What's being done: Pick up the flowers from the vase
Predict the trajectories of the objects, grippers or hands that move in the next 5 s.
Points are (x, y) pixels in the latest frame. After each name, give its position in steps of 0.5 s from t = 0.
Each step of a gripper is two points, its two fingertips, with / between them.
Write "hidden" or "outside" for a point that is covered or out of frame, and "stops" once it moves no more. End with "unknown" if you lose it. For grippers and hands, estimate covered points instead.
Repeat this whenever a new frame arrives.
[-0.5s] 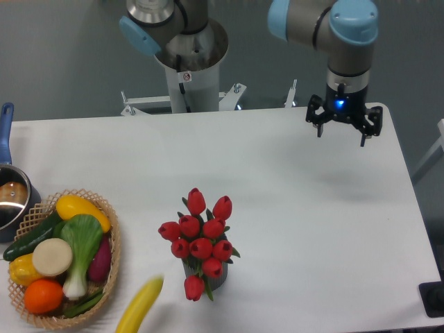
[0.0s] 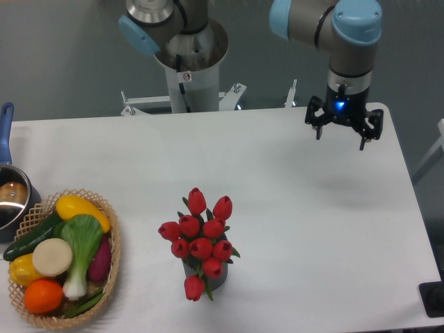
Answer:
red tulip bouquet: (200, 241) (200, 241) (200, 241) (200, 241) (199, 242) (193, 241) (193, 238) (201, 233) (214, 215) (233, 200) (292, 194)
gripper: (360, 146)/(320, 136) (335, 173)/(294, 162) (298, 199)/(257, 182) (256, 225)/(219, 200) (231, 242)/(196, 213) (213, 253)/(182, 224) (200, 243)/(200, 243) (207, 235)/(207, 235) (215, 215)/(215, 215) (226, 205)/(226, 205) (286, 197)/(286, 197)

